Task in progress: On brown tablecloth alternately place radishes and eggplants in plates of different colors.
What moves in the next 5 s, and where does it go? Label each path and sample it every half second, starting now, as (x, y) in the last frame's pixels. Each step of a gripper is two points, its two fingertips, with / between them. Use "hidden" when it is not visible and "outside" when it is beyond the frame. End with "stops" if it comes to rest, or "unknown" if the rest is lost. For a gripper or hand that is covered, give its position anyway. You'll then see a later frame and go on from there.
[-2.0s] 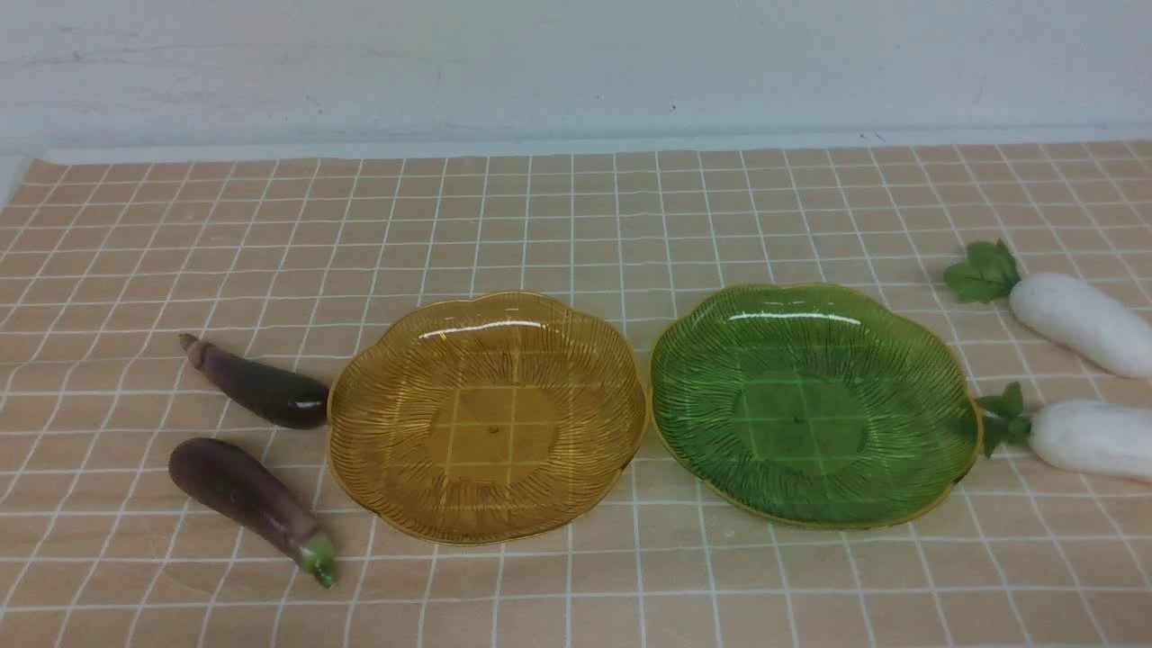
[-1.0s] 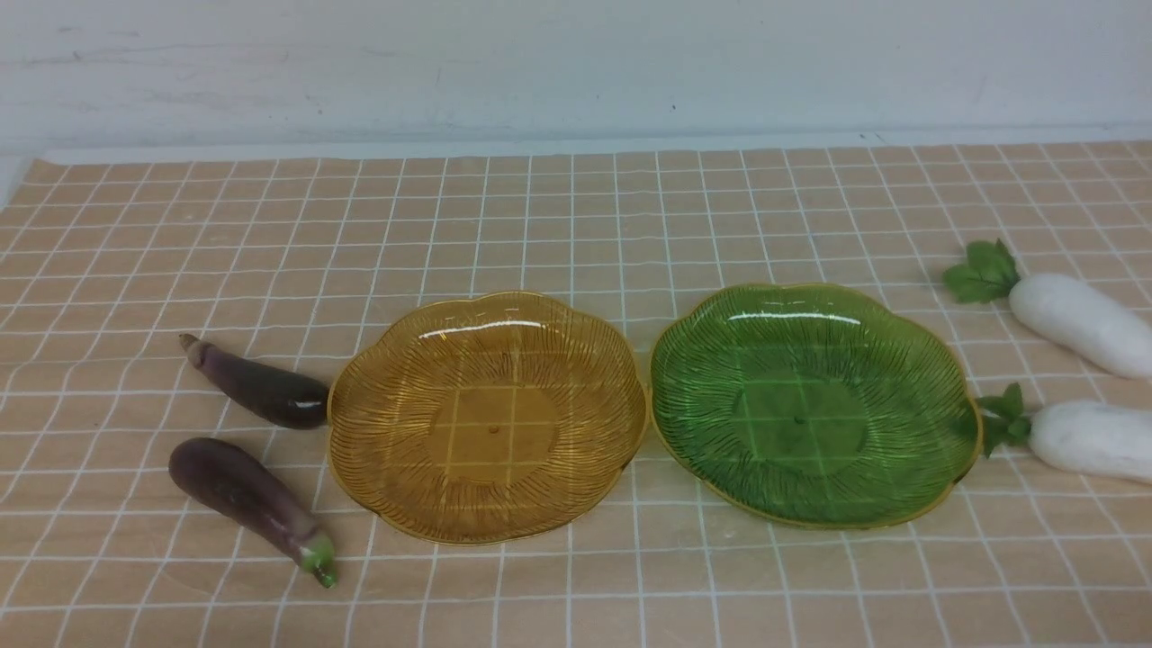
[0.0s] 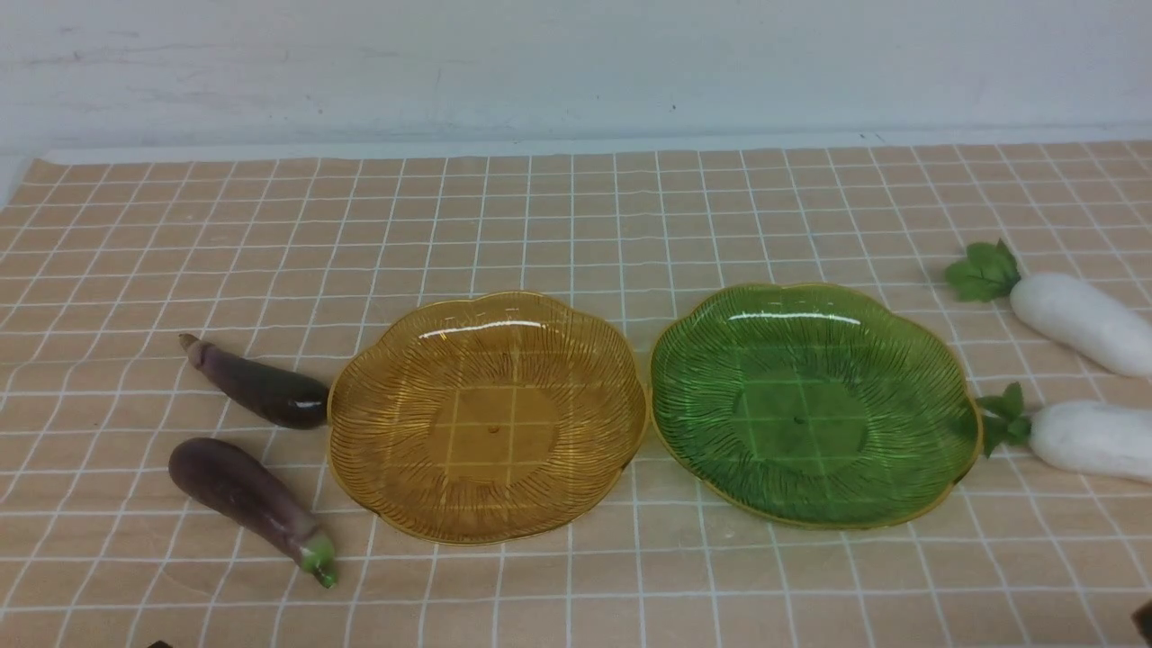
white radish with small leaves: (1094, 437) (1094, 437) (1094, 437) (1094, 437) (1094, 437) (1105, 376) (973, 307) (802, 325) (822, 390) (815, 403) (809, 400)
white radish with large leaves: (1066, 313) (1066, 313) (1066, 313) (1066, 313) (1066, 313) (1063, 311) (1062, 310) (1062, 310) (1062, 310) (1064, 311) (1023, 330)
robot's left gripper: outside (125, 545)/(125, 545) (220, 627)/(226, 625) (209, 616)/(237, 609) (209, 616)/(238, 610) (209, 629)/(239, 623) (209, 629)/(240, 623) (209, 625)/(239, 619) (209, 616)/(239, 609) stops
robot's right gripper: outside outside outside outside (1114, 411)/outside (1085, 397)/(1148, 436) (885, 299)/(951, 312) (763, 358)/(832, 340) (1007, 259)/(1011, 259) (1042, 303)/(1123, 280) (1051, 310)/(1111, 293)

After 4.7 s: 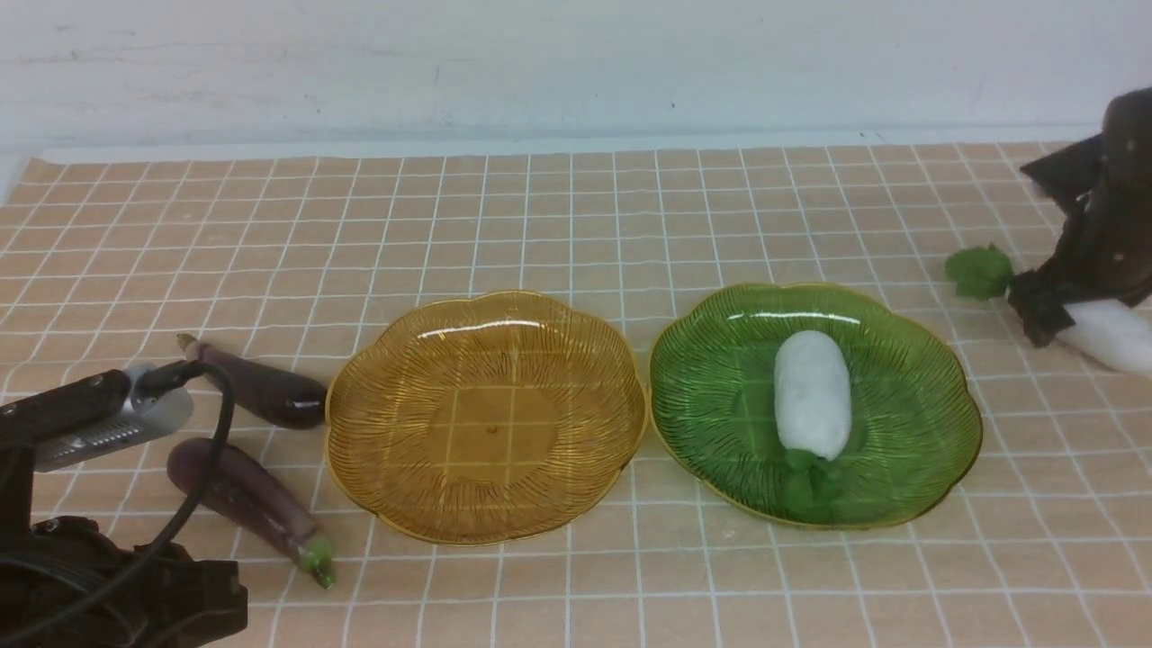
white radish with large leaves: (1067, 313) (993, 342) (919, 370) (884, 382) stops
purple eggplant with green stem: (250, 502) (250, 502) (250, 502) (250, 502) (253, 503) (298, 480) (370, 441) (441, 401) (447, 396) (422, 410) (438, 407)
dark eggplant with pale stem: (261, 385) (261, 385) (261, 385) (261, 385) (261, 385) (261, 385) (261, 385) (261, 385) (261, 385) (269, 366) (356, 319)
robot's left gripper: (209, 616)/(239, 609) (207, 616)/(240, 608) (186, 616)/(248, 603) (123, 575)/(215, 552) (187, 511)/(262, 472) (232, 514)/(274, 493) (396, 369)/(437, 358) (274, 307)/(345, 281) (218, 377)/(239, 363) (240, 410)/(296, 369) (344, 283)/(375, 271)
robot's right gripper: (1045, 339)/(1127, 307) (973, 224)/(1035, 231) (853, 366)/(931, 371) (854, 321)/(942, 329) (917, 314)/(996, 316) stops

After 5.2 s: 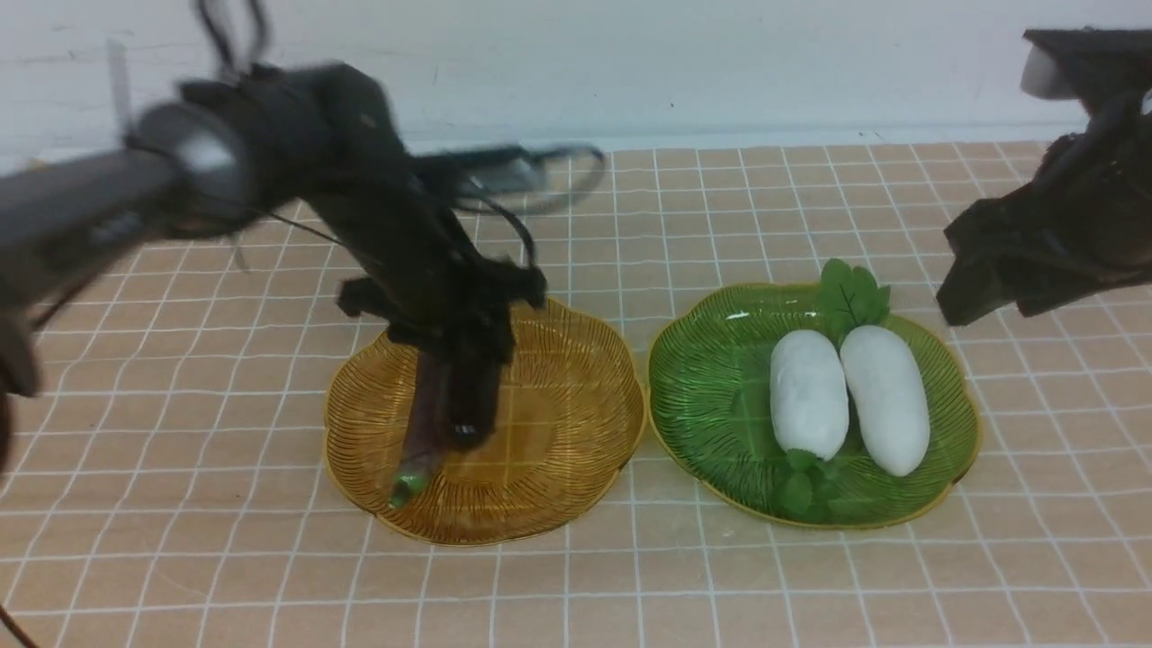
dark eggplant with pale stem: (472, 380) (524, 416) (531, 418) (534, 418) stops
robot's left gripper: (461, 350)/(497, 348) (478, 369)/(548, 381) (508, 363)/(509, 363) (503, 361)/(503, 361) (455, 186)/(455, 186) (182, 375)/(182, 375) outside (138, 551)/(138, 551) (119, 597)/(119, 597) outside outside
robot's right gripper: (951, 313)/(1016, 307) outside outside outside outside outside stops

